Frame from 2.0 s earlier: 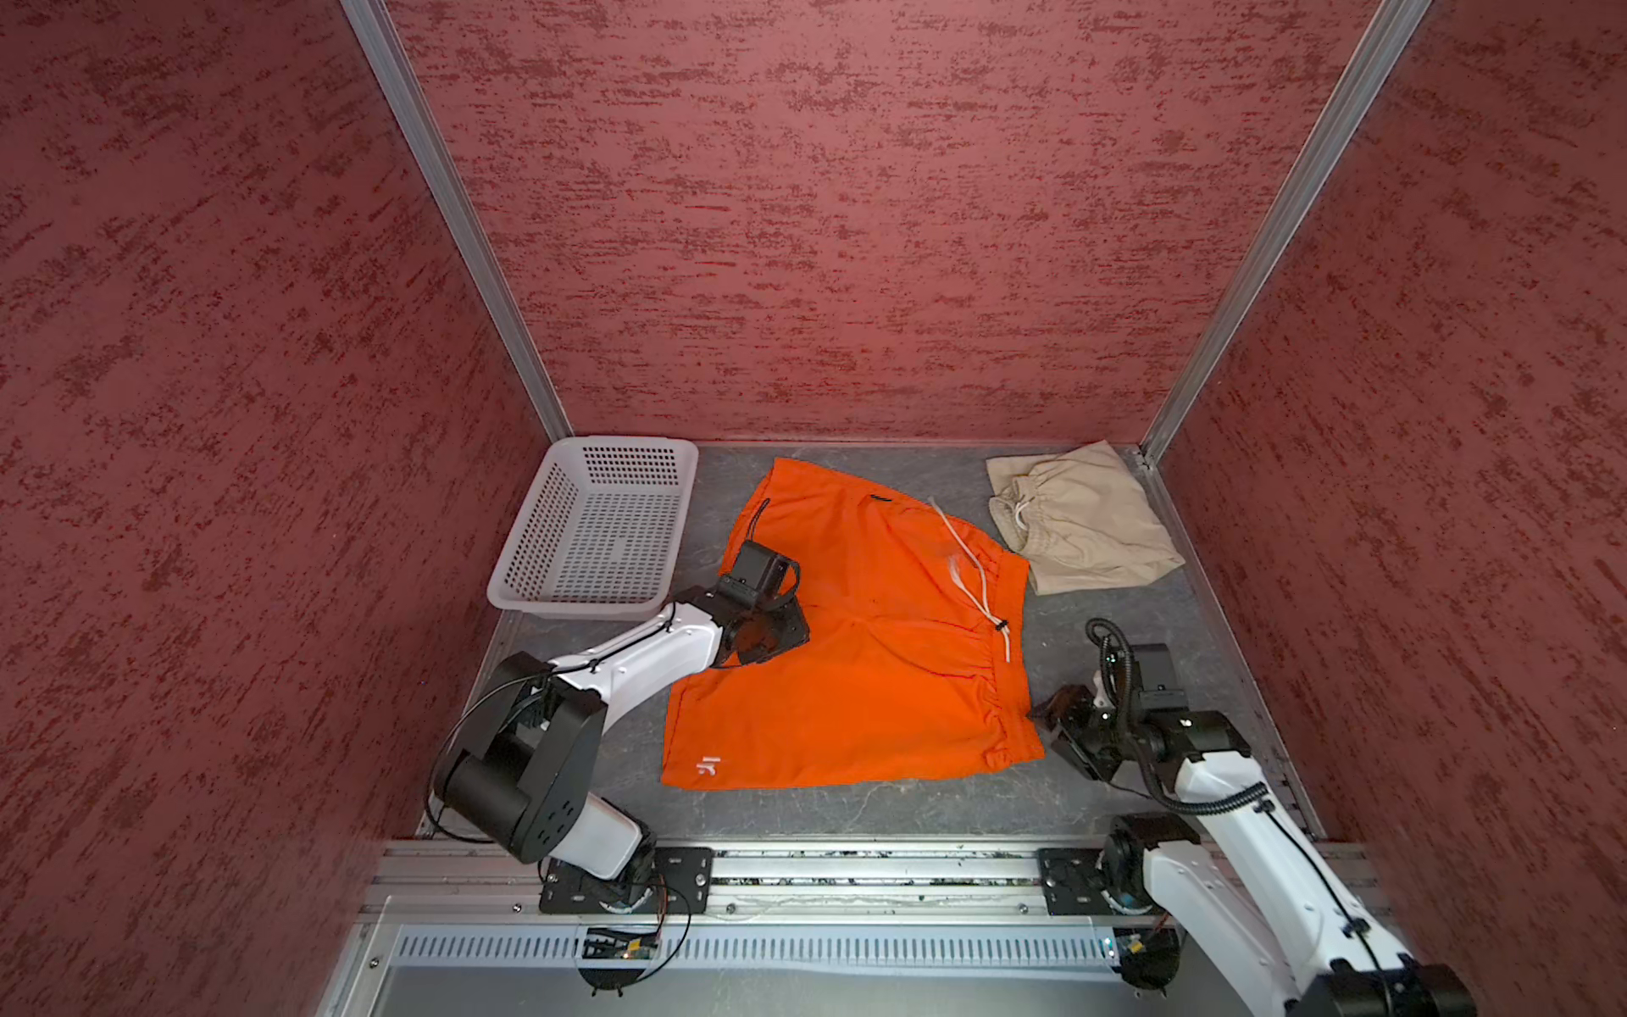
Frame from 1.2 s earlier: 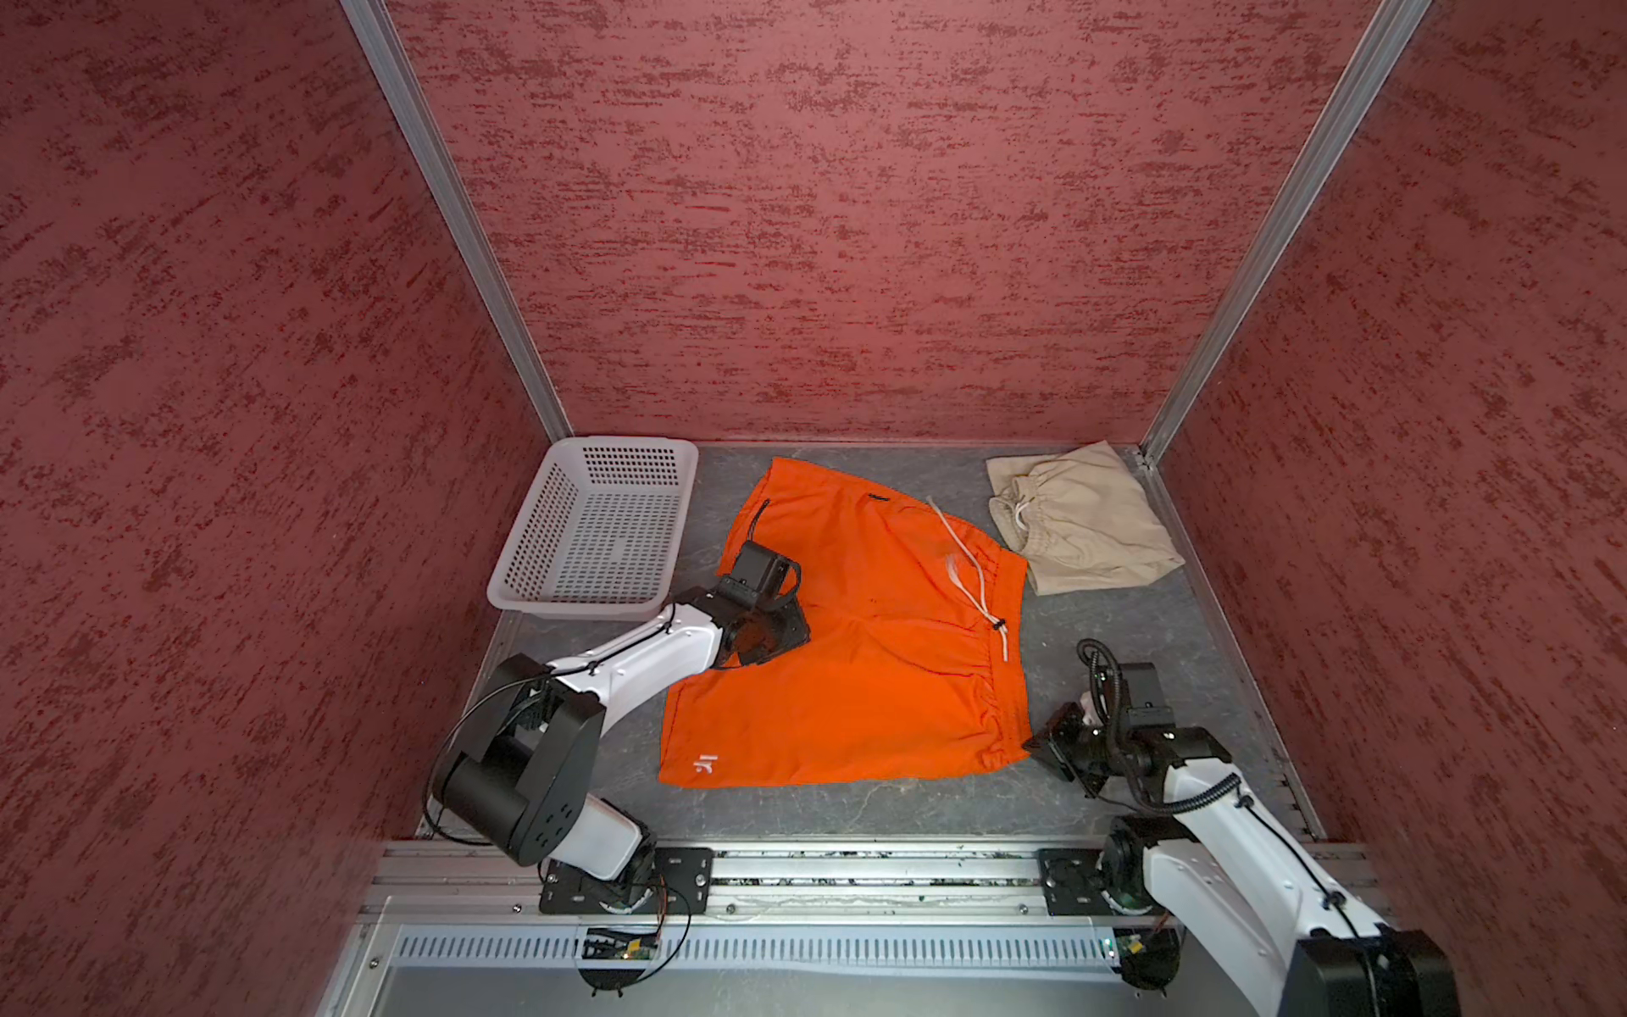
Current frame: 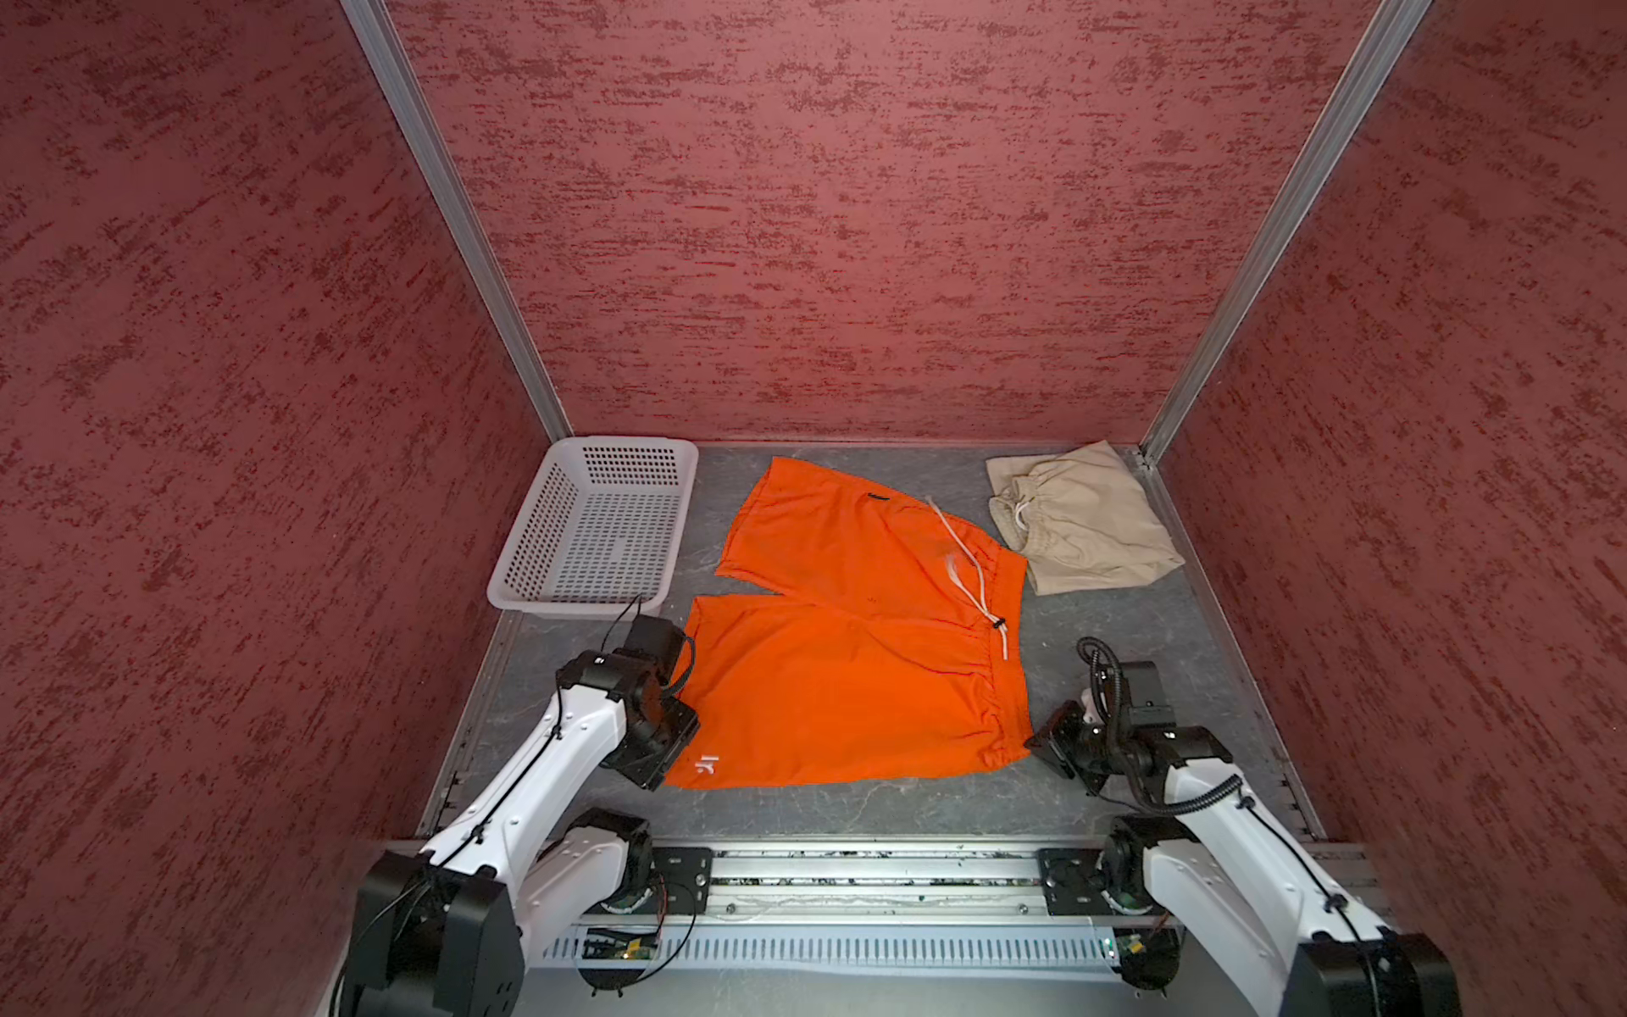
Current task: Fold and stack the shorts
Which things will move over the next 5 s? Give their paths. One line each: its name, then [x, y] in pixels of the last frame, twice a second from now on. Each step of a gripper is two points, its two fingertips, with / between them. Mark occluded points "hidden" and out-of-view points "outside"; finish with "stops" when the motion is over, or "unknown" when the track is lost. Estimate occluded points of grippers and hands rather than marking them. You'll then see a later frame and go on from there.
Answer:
orange shorts: [862, 641] [862, 641] [862, 641] [865, 644] [868, 647] [873, 639] [877, 605] [866, 618] [871, 616] [876, 599] [875, 597]
robot's left gripper: [661, 778]/[684, 747] [661, 797]/[679, 769] [663, 791]/[679, 766] [669, 782]/[670, 779] [662, 755]/[663, 754] [651, 717]/[652, 716] [657, 602]/[657, 602] [649, 588]/[650, 587] [688, 521]/[689, 521] [687, 499]/[687, 499] [703, 490]/[704, 490]
robot's right gripper: [1026, 745]/[1027, 746] [1026, 745]/[1027, 746] [1026, 746]/[1027, 747] [1033, 743]/[1034, 744] [1047, 753]/[1049, 755] [1064, 744]/[1065, 746] [1086, 680]/[1087, 681] [1082, 694]/[1083, 695] [1079, 676]/[1081, 677] [1083, 663]/[1085, 664] [1081, 656]/[1083, 657]

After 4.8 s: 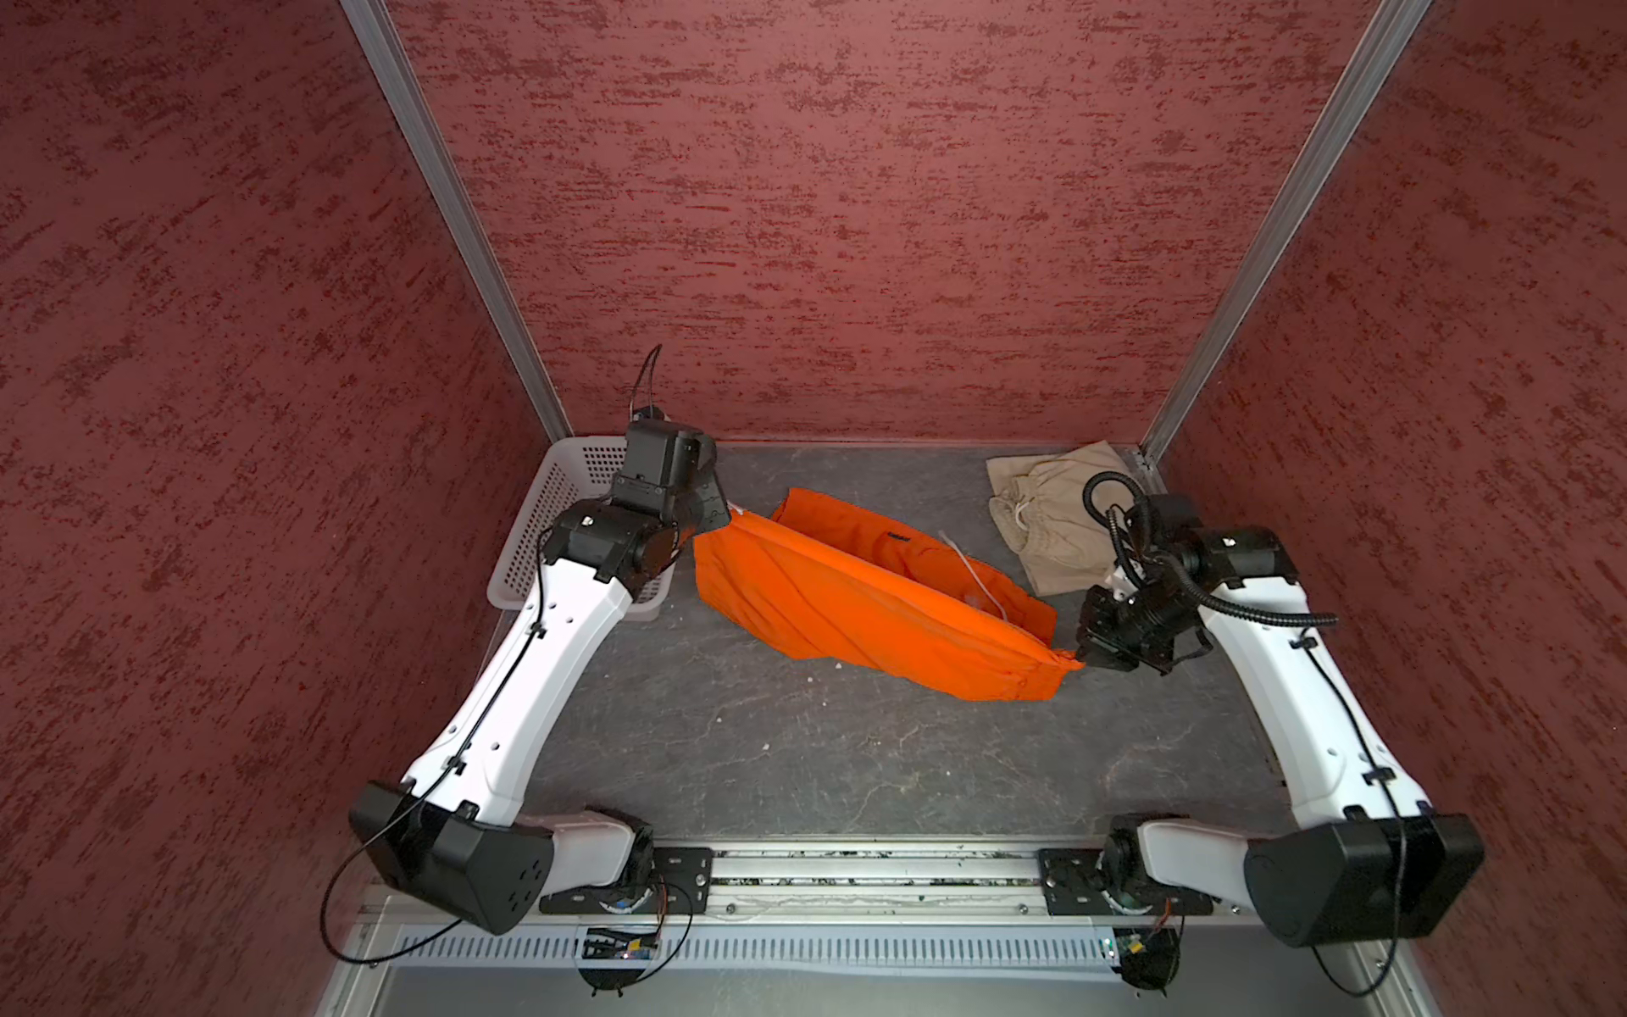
robot's left gripper: [695, 494]/[696, 494] [709, 484]/[710, 484] [724, 456]/[725, 456] [746, 448]/[746, 448] [751, 468]/[757, 466] [731, 480]/[754, 470] [766, 564]/[766, 564] [748, 611]/[749, 610] [718, 650]/[735, 638] [711, 677]/[729, 661] [712, 686]/[725, 674]
robot's right gripper: [1083, 662]/[1085, 663] [1076, 640]/[1077, 641] [1071, 614]/[1073, 615] [1067, 601]/[1069, 602] [1055, 583]/[1064, 588] [1078, 521]/[1093, 530] [977, 607]/[977, 607] [983, 653]/[983, 653] [1000, 662]/[1010, 667] stops

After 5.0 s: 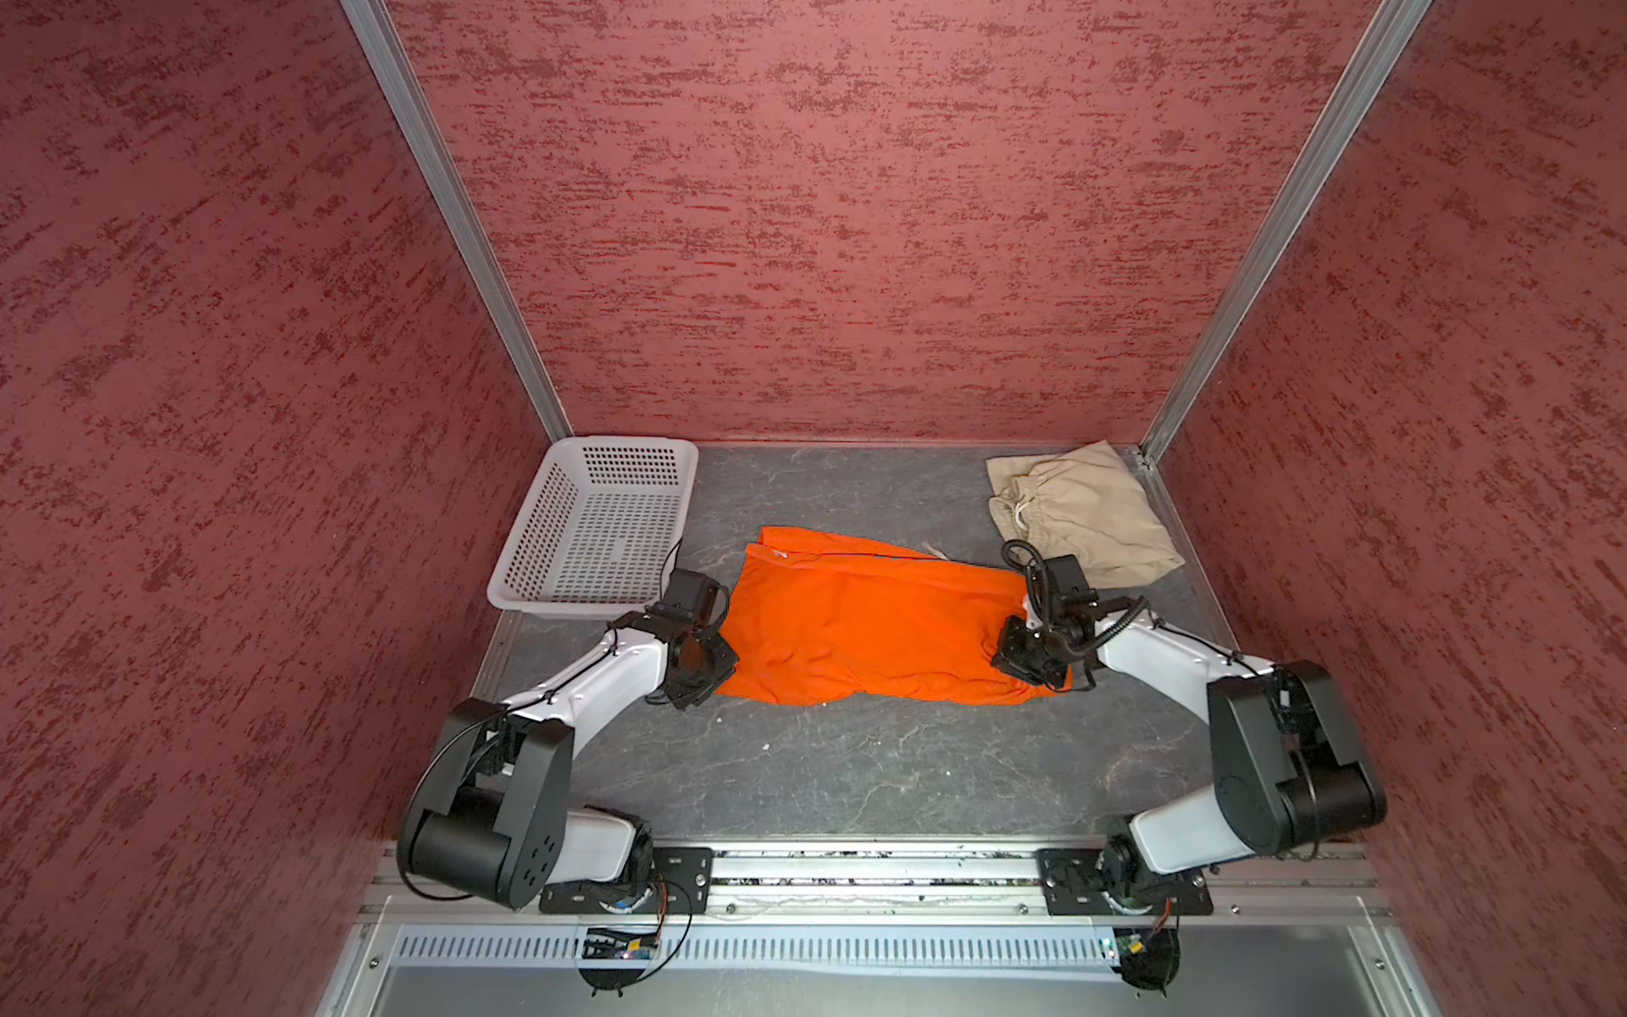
orange shorts: [882, 623] [890, 625] [892, 628] [892, 628] [884, 635] [877, 654] stops
robot's left gripper: [712, 686]/[725, 674] [702, 687]/[703, 687] [711, 692]/[732, 672] [727, 694]/[741, 680] [713, 698]/[713, 698] [690, 735]/[703, 722] [738, 642]/[753, 632] [792, 616]/[803, 611] [792, 549]/[803, 542] [800, 582]/[809, 576] [787, 640]/[795, 635]
robot's right gripper: [992, 663]/[1001, 668] [1011, 666]/[1019, 671] [1012, 669]/[1020, 674] [1011, 671]/[1019, 676] [1012, 675]/[1021, 680] [1000, 695]/[1015, 703] [972, 636]/[981, 640] [952, 669]/[960, 673] [948, 669]/[960, 675] [930, 600]/[942, 605] [950, 567]/[963, 573]

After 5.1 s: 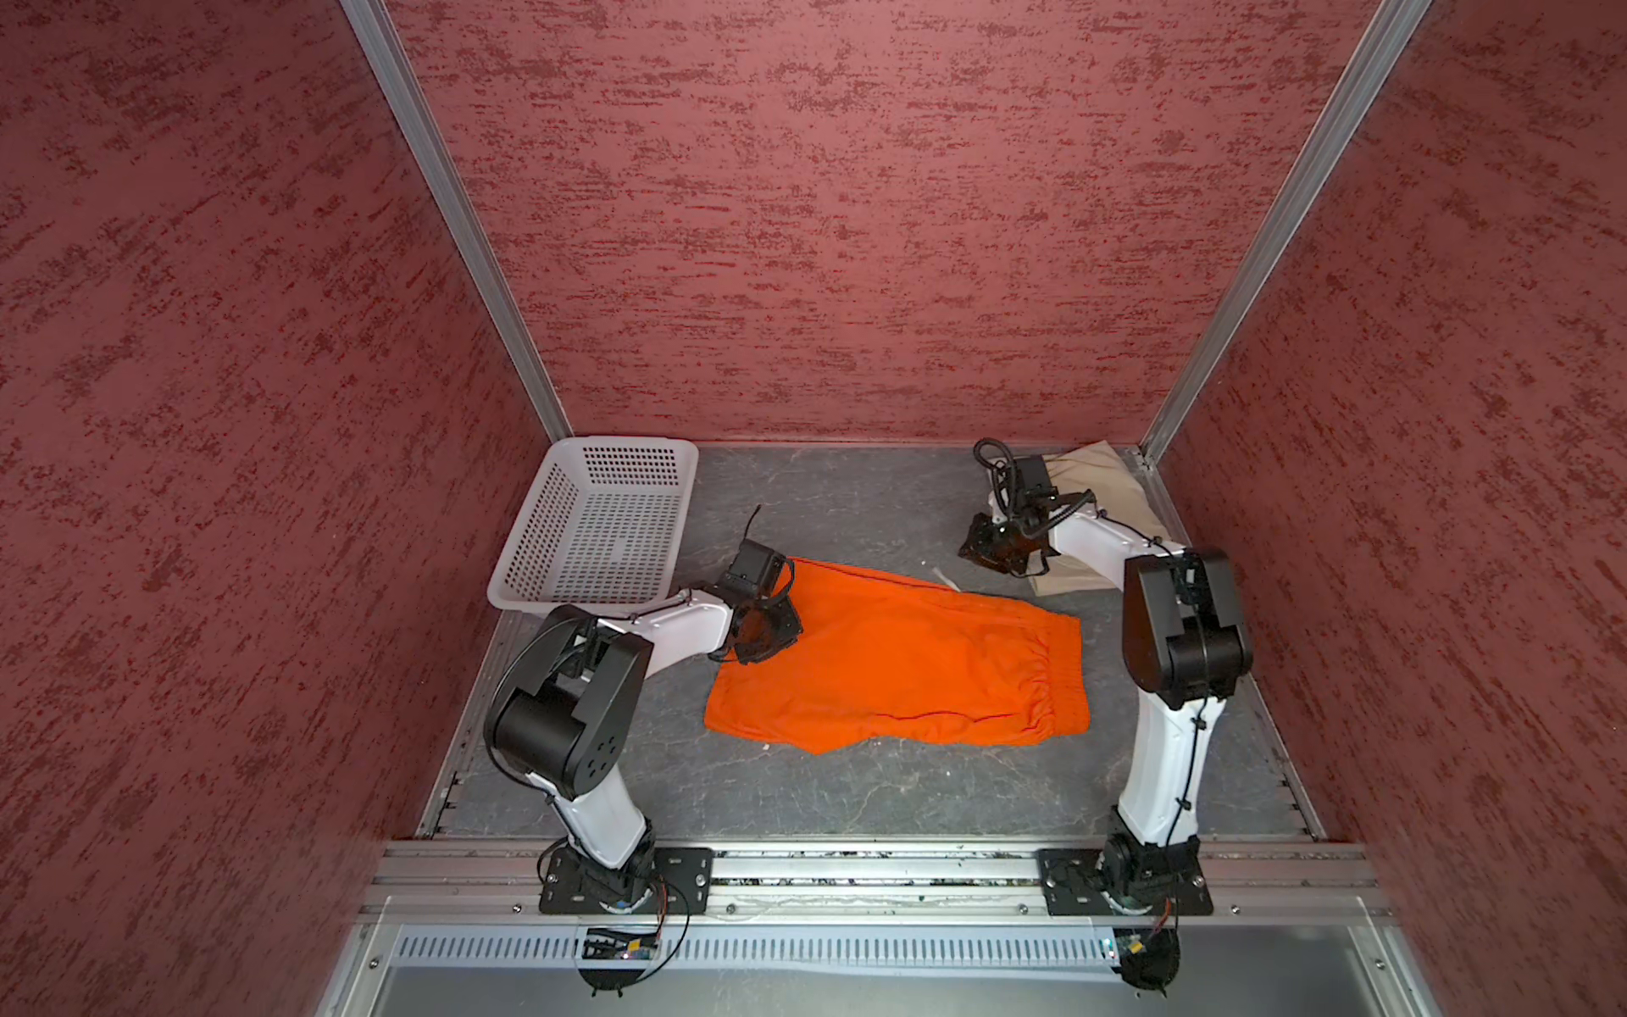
orange shorts: [887, 661] [887, 661] [868, 661] [842, 656] [839, 653] [839, 653] [840, 652] [839, 651] [829, 651] [834, 651] [846, 647]
robot's left gripper: [785, 642]/[794, 637] [804, 626]/[812, 622] [787, 661]/[791, 659] [785, 614]/[809, 607] [904, 589]/[933, 607] [989, 661]/[1004, 705] [996, 690]/[1004, 737] [1001, 701]/[1004, 713] [979, 686]/[983, 696] [985, 684]/[989, 693] [973, 658]/[990, 689]
robot's right gripper: [959, 553]/[973, 559] [992, 600]/[1001, 605] [989, 684]/[996, 689] [931, 654]/[943, 660] [1024, 588]/[1041, 600] [1062, 635]/[1078, 656] [1055, 641]/[1072, 666] [1045, 649]/[1060, 679] [1024, 647]/[1028, 682] [996, 642]/[999, 679] [1000, 641]/[1002, 647]

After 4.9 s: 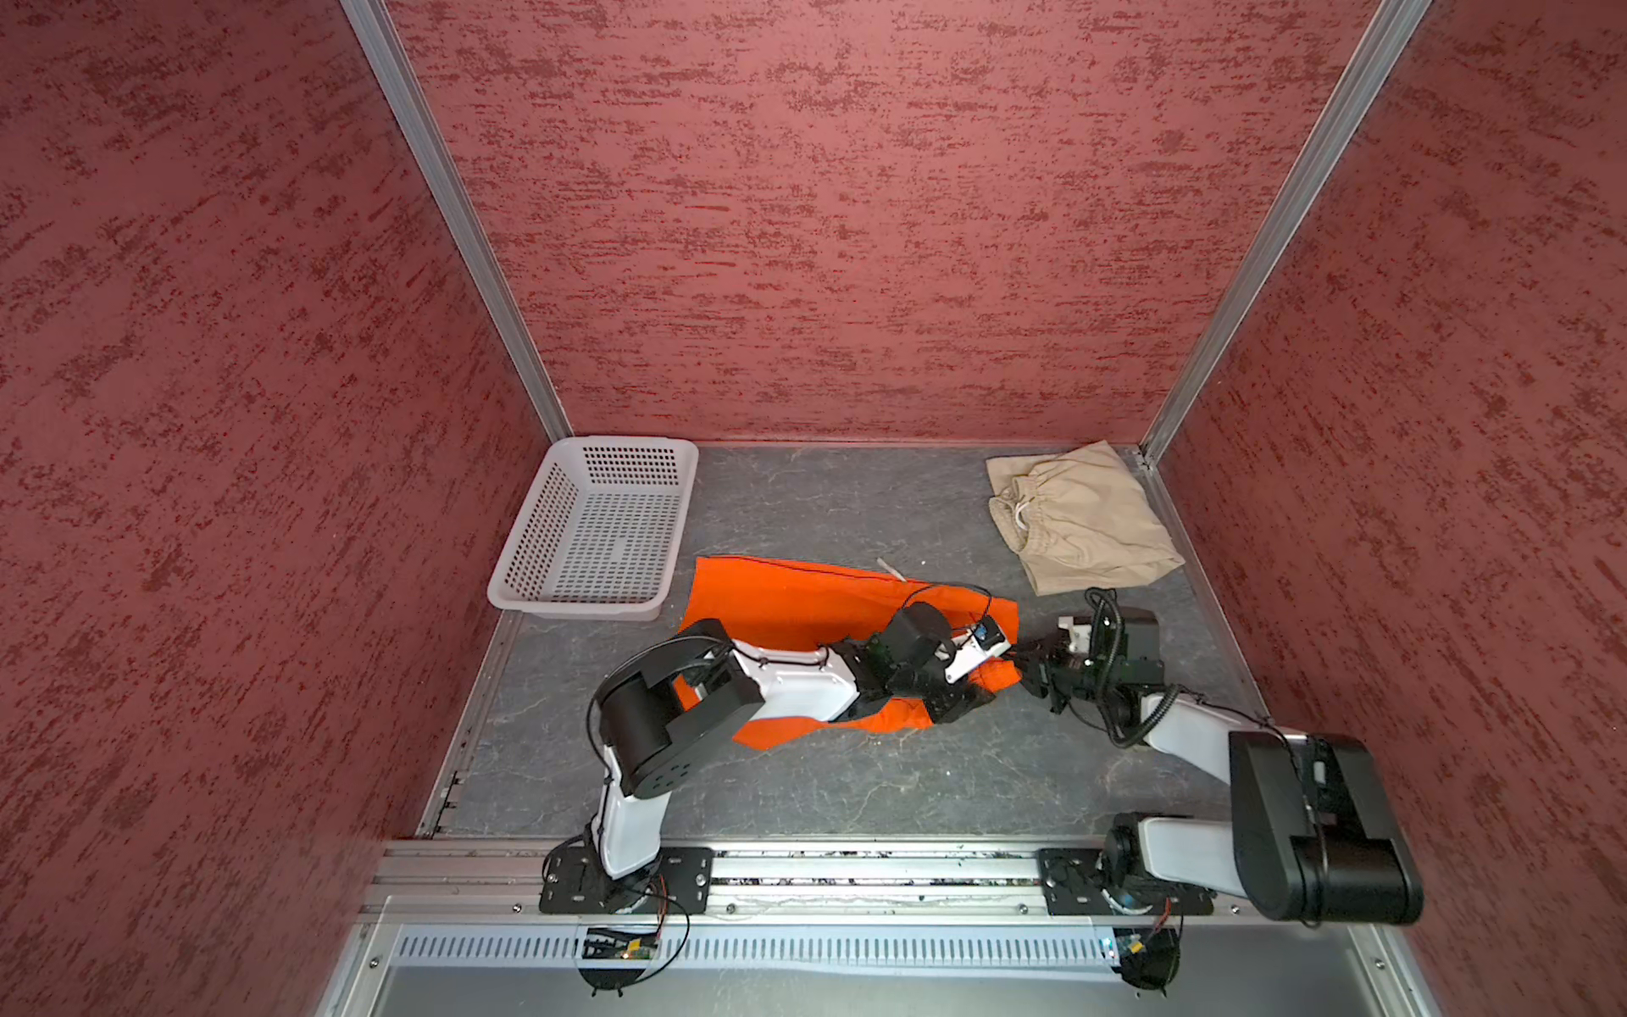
orange shorts: [836, 651] [909, 624] [933, 616] [902, 617] [888, 620] [882, 623] [875, 622] [869, 612] stops
robot's left gripper: [977, 667]/[992, 698] [873, 598]/[902, 609] [807, 644]/[826, 641] [816, 651]/[826, 649] [815, 651]/[826, 648] [772, 634]/[794, 627] [802, 580]/[815, 576] [814, 589]/[823, 586] [797, 582]/[810, 576] [825, 633]/[832, 630] [791, 646]/[806, 640]
robot's right gripper: [996, 650]/[997, 656] [1044, 579]/[1049, 583] [1037, 536]/[1044, 538] [938, 531]/[945, 532] [845, 578]/[854, 578] [796, 591]/[826, 593] [857, 590]/[865, 592] [874, 658]/[878, 659] [862, 644]/[874, 649] [904, 614]/[908, 616] [907, 658]/[914, 662]

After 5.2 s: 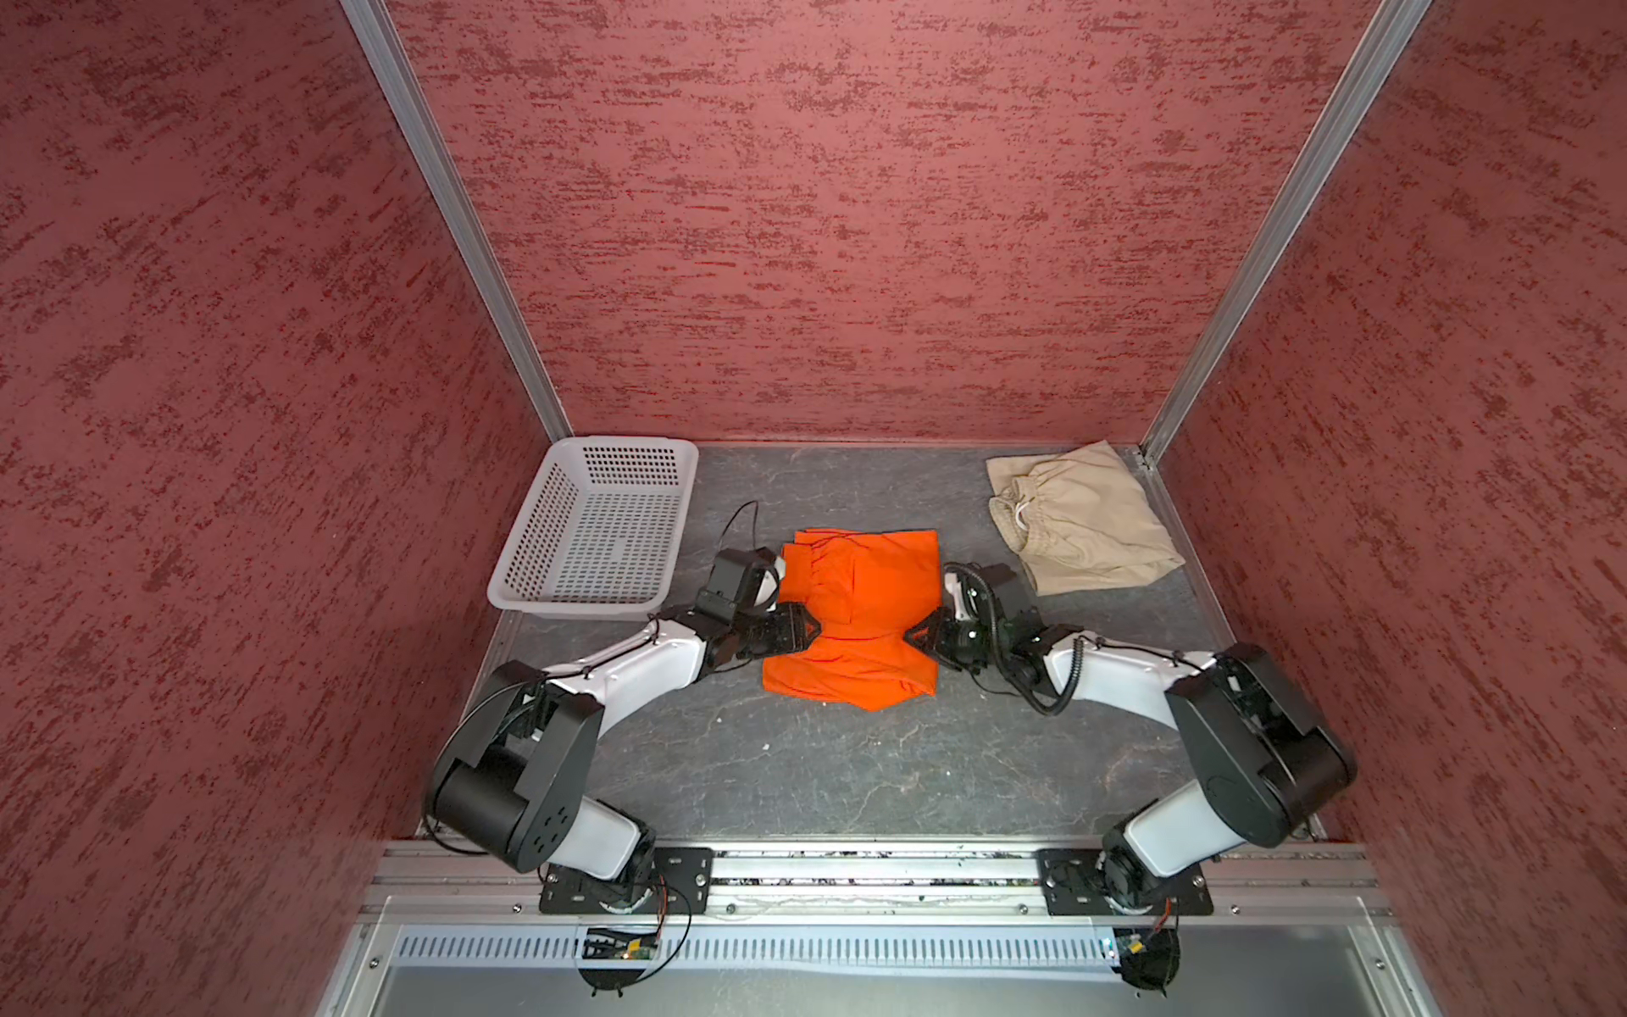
orange shorts: [857, 618] [857, 618] [857, 613] [860, 614] [862, 617] [879, 612] [947, 571] [989, 539] [1015, 501] [1029, 484] [1040, 490]
robot's left gripper: [795, 634]/[821, 630] [902, 646]/[920, 684] [917, 670]/[920, 685] [925, 654]/[926, 656] [928, 659]/[929, 661] [935, 644]/[946, 670] [900, 617]/[922, 652] [883, 609]/[909, 641] [874, 605]/[901, 636] stops
robot's right gripper: [905, 635]/[915, 641] [985, 582]/[997, 595] [990, 613]/[1003, 629] [951, 617]/[958, 643] [924, 595]/[928, 620] [918, 584]/[919, 585] [985, 532]/[986, 532] [1012, 481]/[1013, 481] [1025, 445]/[1027, 444] [1036, 423]/[1037, 422] [1046, 428]/[1048, 428]

